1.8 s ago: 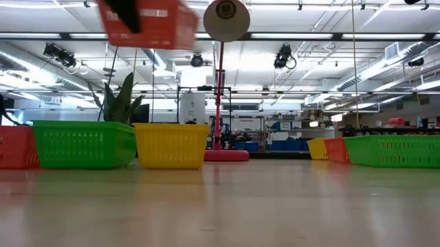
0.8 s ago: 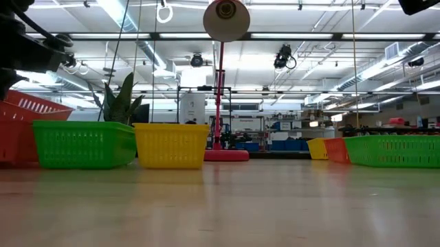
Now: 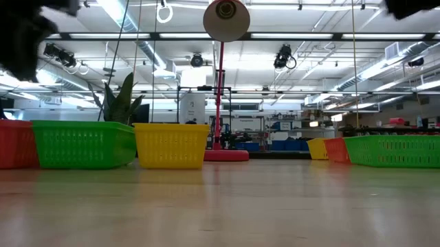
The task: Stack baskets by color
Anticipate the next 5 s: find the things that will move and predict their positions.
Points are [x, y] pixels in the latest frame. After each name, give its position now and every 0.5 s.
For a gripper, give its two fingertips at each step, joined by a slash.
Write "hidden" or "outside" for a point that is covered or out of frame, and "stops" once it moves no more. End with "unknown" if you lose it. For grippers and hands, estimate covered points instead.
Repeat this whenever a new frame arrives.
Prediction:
green plastic basket: [85, 145] [85, 145] [79, 145] [72, 145] stops
yellow plastic basket: [171, 145] [171, 145] [160, 145] [149, 145] stops
green plastic basket: [397, 151] [397, 151] [397, 151] [397, 151] [397, 151] [397, 151] [397, 151] [361, 148] [324, 145] [303, 145] [305, 150]
red plastic basket: [362, 150] [362, 150] [362, 150] [362, 150] [362, 150] [362, 150] [362, 150] [330, 150] [299, 150] [280, 150] [280, 150]
robot's left gripper: [33, 80]/[22, 80] outside outside outside outside outside outside [160, 14]/[161, 8] [179, 21]/[180, 15] [253, 55]/[256, 50] [323, 78]/[330, 73]
robot's right gripper: [395, 7]/[376, 18] [266, 106]/[266, 106] [208, 156]/[208, 156] [189, 165]/[189, 165] [260, 117]/[260, 117] [358, 99]/[359, 101] [354, 129]/[362, 130] [357, 153]/[360, 152] [327, 122]/[326, 123] [327, 112]/[318, 118] outside/[412, 16]

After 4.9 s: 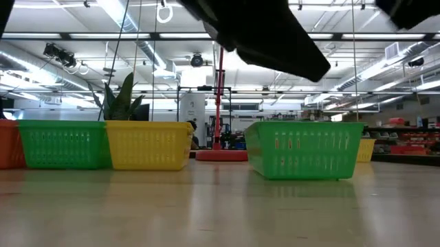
green plastic basket: [305, 150] [305, 150] [305, 141] [213, 63] [116, 79] [87, 119] [83, 122] [79, 125] [75, 134] [73, 139] [73, 139]
robot's left gripper: [319, 75]/[324, 70] [296, 142]/[304, 146] [302, 141]/[302, 141] [205, 44]/[205, 45] [101, 78]/[100, 78] [72, 109]/[68, 110] [77, 80]/[64, 77] [113, 82]/[114, 83] [123, 100]/[123, 100] [166, 56]/[166, 55] [171, 22]/[171, 20]
robot's right gripper: [415, 12]/[394, 29] outside outside outside outside/[431, 15] [419, 13]/[403, 24] [413, 16]/[398, 26] [413, 16]/[397, 26] [413, 16]/[397, 26] [371, 76]/[369, 81] [280, 122]/[285, 121]

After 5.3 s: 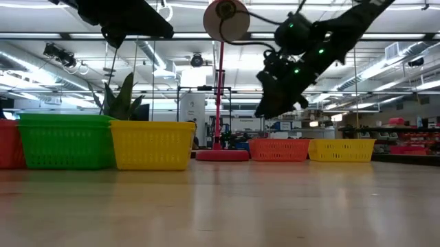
red plastic basket: [280, 150] [280, 150] [287, 142] [295, 135] [294, 142] [290, 147] [289, 146] [274, 128] [131, 51] [37, 52] [23, 80]
robot's left gripper: [172, 32]/[172, 31] [172, 33]/[172, 32] [172, 33]/[172, 32] [179, 27]/[179, 26] [257, 52]/[258, 51] [281, 102]/[286, 101] [286, 137]/[291, 139] [276, 123]/[276, 123] [118, 44]/[118, 44] outside outside
robot's right gripper: [254, 117]/[262, 119] [239, 142]/[251, 142] [257, 142]/[258, 142] [305, 118]/[304, 118] [333, 116]/[326, 114] [360, 93]/[339, 91] outside/[412, 33] [424, 20]/[400, 28] [418, 47]/[399, 51] [410, 44]/[392, 48] [401, 39]/[385, 42]

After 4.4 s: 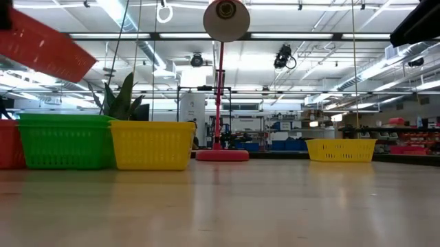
red plastic basket: [3, 142] [3, 142] [3, 142] [3, 142] [3, 141] [4, 140] [8, 141] [12, 142] [3, 137] [7, 140] [7, 140]
red plastic basket: [3, 147] [3, 147] [3, 147] [3, 147] [3, 146] [4, 145] [8, 146] [12, 147] [3, 141] [7, 145] [7, 145]
green plastic basket: [73, 145] [73, 145] [73, 145] [73, 145] [73, 145] [75, 145] [80, 145] [86, 145] stops
yellow plastic basket: [153, 145] [153, 145] [153, 145] [153, 145] [153, 145] [155, 145] [161, 145] [167, 145] stops
green plastic basket: [73, 139] [73, 139] [73, 139] [73, 139] [73, 139] [75, 139] [80, 139] [86, 139] stops
red plastic basket: [40, 47] [26, 75] [12, 103] [3, 119] [3, 120] [4, 120] stops
robot's left gripper: [10, 29]/[10, 29] outside outside [29, 61]/[20, 55] outside [2, 89]/[2, 89] outside outside outside outside outside
robot's right gripper: [410, 44]/[392, 48] [405, 42]/[388, 45] [391, 41]/[377, 44] [391, 41]/[377, 44] [388, 43]/[375, 45] [388, 43]/[375, 44] [384, 44]/[372, 46] [384, 44]/[371, 46] [382, 43]/[370, 45] stops

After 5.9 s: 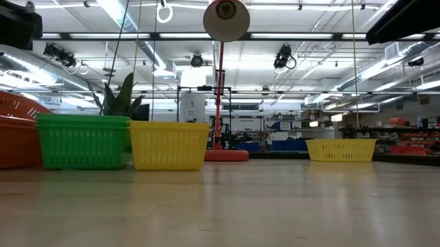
green plastic basket: [87, 145] [87, 145] [87, 145] [87, 145] [87, 145] [87, 145] [87, 145] [79, 145] [69, 145] [65, 145] [65, 145]
yellow plastic basket: [168, 145] [168, 145] [168, 145] [168, 145] [168, 145] [168, 145] [168, 145] [158, 145] [145, 144] [140, 144] [140, 144]
green plastic basket: [87, 139] [87, 139] [87, 139] [87, 139] [87, 139] [87, 139] [87, 139] [79, 139] [69, 139] [65, 139] [65, 139]
red plastic basket: [7, 121] [4, 118] [22, 98] [16, 108] [9, 131] [8, 135] [8, 135] [5, 135] [1, 135] stops
robot's left gripper: outside outside outside outside outside [15, 62]/[11, 63] [82, 64]/[85, 63] [114, 79]/[116, 79] [113, 77]/[114, 76] [109, 78]/[110, 77] [116, 65]/[117, 63]
robot's right gripper: [379, 44]/[367, 46] [377, 45]/[365, 46] [376, 44]/[365, 46] [376, 44]/[365, 46] [376, 44]/[365, 46] [375, 45]/[364, 46] [320, 65]/[321, 68] [225, 140]/[226, 140] [173, 168]/[173, 168] [211, 138]/[211, 138] [309, 110]/[309, 110]

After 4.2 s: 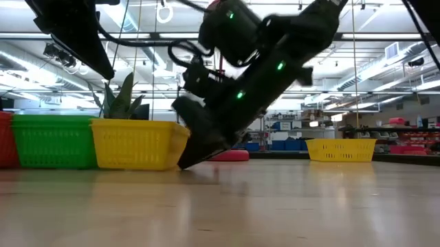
yellow plastic basket: [140, 144] [140, 144] [140, 144] [140, 144] [140, 144] [140, 144] [140, 144] [140, 144] [139, 144] [146, 145] [151, 145]
yellow plastic basket: [341, 150] [341, 150] [341, 150] [339, 150] [335, 150] [280, 110] [206, 69] [151, 87] [144, 106] [149, 119] [151, 141]
robot's left gripper: [113, 77]/[114, 76] [105, 76]/[105, 75] [122, 61]/[124, 59] [123, 61]/[124, 60] [123, 61]/[123, 60] [122, 62]/[122, 61] [81, 63]/[81, 62] [69, 52]/[68, 50] [70, 50]/[70, 48] [70, 50]/[70, 48] [73, 48]/[73, 47]
robot's right gripper: [178, 167]/[179, 167] [262, 121]/[263, 121] [311, 105]/[314, 106] [307, 134]/[320, 133] [306, 150]/[314, 149] [281, 126]/[281, 126] [201, 42]/[201, 42] [133, 68]/[134, 68] [138, 92]/[139, 93] [135, 82]/[143, 81] [142, 102]/[148, 100]

